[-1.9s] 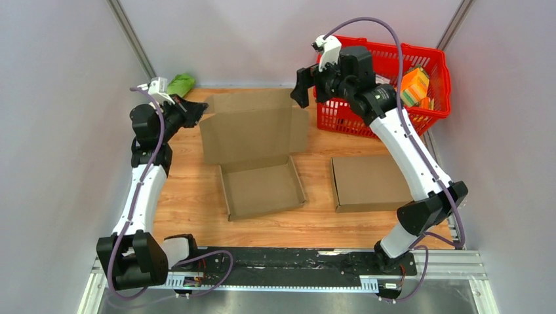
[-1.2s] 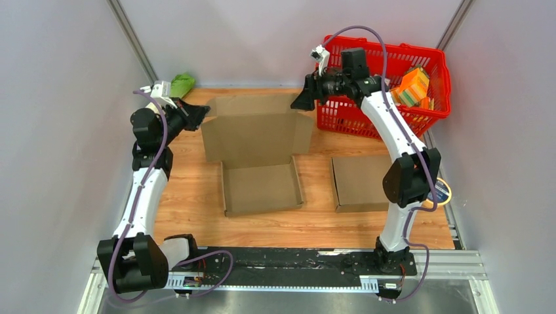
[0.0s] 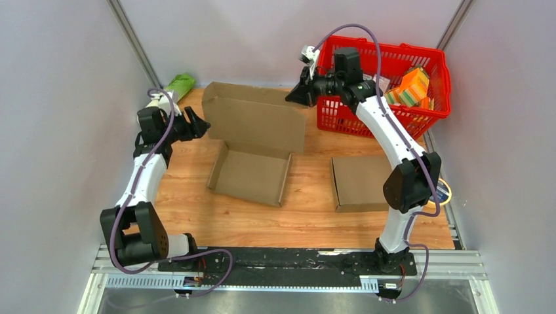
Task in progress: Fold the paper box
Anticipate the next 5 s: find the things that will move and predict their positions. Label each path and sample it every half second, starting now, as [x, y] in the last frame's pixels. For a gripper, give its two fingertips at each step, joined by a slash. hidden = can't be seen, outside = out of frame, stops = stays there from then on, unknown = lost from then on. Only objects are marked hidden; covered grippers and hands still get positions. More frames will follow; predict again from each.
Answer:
robot's left gripper: [196, 126]/[209, 124] [200, 100]/[211, 102] [211, 98]/[212, 99] [208, 105]/[208, 105] [208, 105]/[208, 105] [203, 105]/[203, 105] [204, 111]/[204, 111] [204, 122]/[204, 122] [205, 126]/[205, 126] stops
robot's right gripper: [288, 97]/[288, 97] [286, 99]/[286, 99] [286, 99]/[286, 98] [283, 108]/[295, 97] [292, 118]/[300, 112] [282, 116]/[284, 116] [282, 114]/[285, 114] [282, 123]/[286, 124] [268, 135]/[293, 134] [307, 112]/[331, 118] [285, 109]/[299, 125]

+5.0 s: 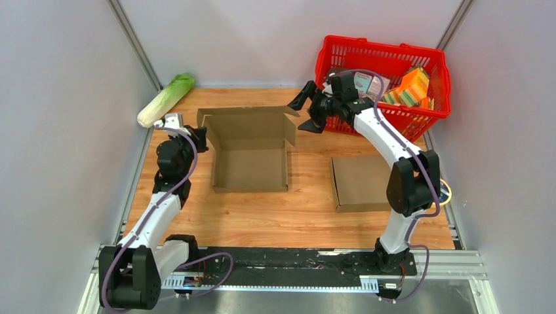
brown cardboard box with flapped lid: [248, 148] [246, 155] [244, 162] [244, 167] [245, 168] [245, 168] [244, 169] [247, 174] stops
robot's left gripper: [205, 127]/[205, 127] [205, 128]/[205, 128] [204, 133]/[204, 133] [203, 146]/[205, 146] [202, 172]/[209, 167] [185, 151]/[198, 149] [213, 137]/[217, 136] [218, 176]/[222, 174] [213, 177]/[222, 174] [206, 171]/[217, 166] [212, 176]/[216, 174]
robot's right gripper: [284, 109]/[298, 126] [271, 120]/[281, 142] [270, 126]/[279, 148] [272, 143]/[283, 159] [272, 142]/[283, 156] [270, 142]/[284, 154] [270, 156]/[287, 161] [271, 174]/[291, 173] [274, 183]/[290, 181] [277, 181]/[286, 181] [280, 178]/[285, 179]

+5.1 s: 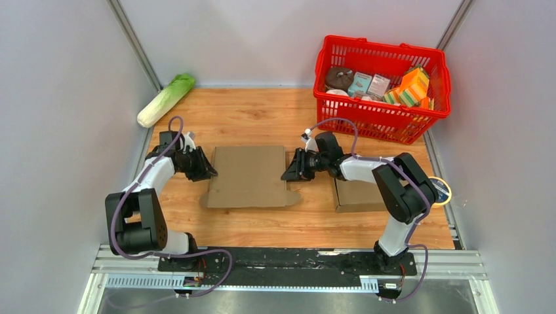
brown cardboard box with flapped lid: [249, 177] [251, 177] [252, 176] [254, 176] [256, 174] [264, 175] [272, 180] stops
robot's left gripper: [212, 176]/[217, 174] [203, 175]/[217, 167] [214, 182]/[224, 173] [215, 182]/[225, 172] [223, 181]/[231, 174] [226, 175]/[228, 173] [229, 174]/[230, 174] [220, 179]/[227, 172] [226, 186]/[233, 178] [227, 178]/[234, 168] [227, 175]/[234, 165]
robot's right gripper: [281, 177]/[285, 178] [287, 173]/[288, 174] [291, 172]/[293, 173] [293, 172]/[294, 173] [293, 171]/[295, 172] [287, 167]/[300, 171] [291, 175]/[312, 164] [277, 198]/[296, 179] [302, 161]/[316, 161] [301, 150]/[307, 151] [303, 151]/[306, 152]

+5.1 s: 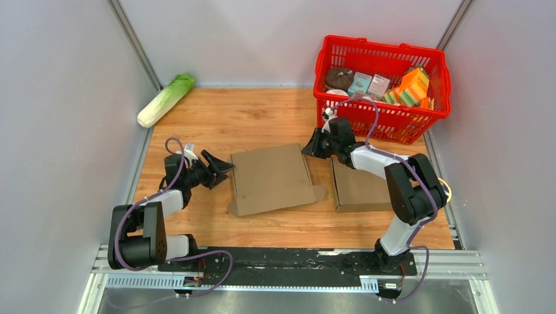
brown cardboard box with flapped lid: [272, 179] [274, 179] [280, 178] [281, 177] [280, 177] [279, 179] [279, 184] [279, 182] [279, 184] [279, 183] [287, 183]
robot's left gripper: [227, 175]/[234, 166] [230, 179]/[238, 169] [242, 178]/[247, 170] [245, 172]/[249, 165] [243, 174]/[246, 163] [242, 185]/[244, 171] [241, 186]/[242, 170] [241, 186]/[242, 171] [237, 189]/[240, 174] [235, 188]/[237, 173] [230, 169]/[229, 152]
robot's right gripper: [303, 151]/[306, 151] [307, 151]/[310, 151] [310, 149]/[313, 150] [309, 150]/[317, 152] [298, 153]/[320, 145] [265, 209]/[273, 178] [261, 207]/[266, 180] [264, 196]/[268, 175] [267, 198]/[269, 181] [270, 197]/[272, 180] [275, 194]/[278, 178]

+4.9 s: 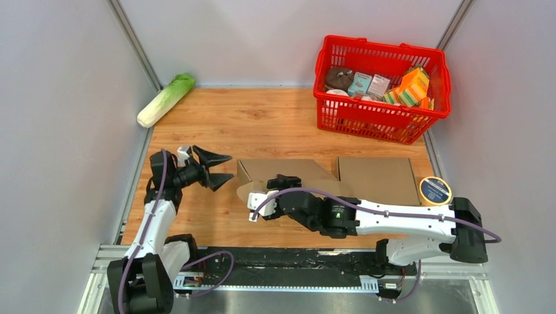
brown cardboard box with flapped lid: [287, 182] [286, 186] [281, 189] [281, 190] [281, 188] [281, 188] [280, 187] [277, 184] stops
robot's left gripper: [232, 174]/[230, 157] [211, 173]/[219, 163] [216, 173]/[222, 172] [216, 173]/[229, 176] [221, 171]/[235, 179] [222, 169]/[233, 175] [228, 165]/[235, 169] [232, 166]/[232, 166] [233, 161]/[233, 161] [234, 172]/[234, 172] [234, 171]/[234, 171]
robot's right gripper: [275, 194]/[278, 177] [274, 193]/[277, 176] [265, 193]/[268, 176] [273, 198]/[281, 173] [281, 193]/[291, 168] [280, 191]/[291, 167] [279, 191]/[289, 166] [277, 190]/[288, 165] [273, 184]/[285, 161] [264, 178]/[280, 157] [261, 174]/[279, 153]

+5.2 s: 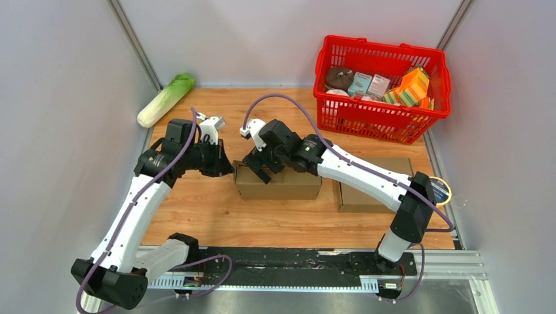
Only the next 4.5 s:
robot's right gripper: [260, 172]/[278, 152] [260, 171]/[277, 150] [271, 169]/[291, 150] [318, 169]/[340, 156] [320, 162]/[325, 159] [319, 156]/[319, 156] [318, 161]/[318, 161] [312, 169]/[326, 167] [315, 148]/[337, 156] [310, 152]/[322, 158]

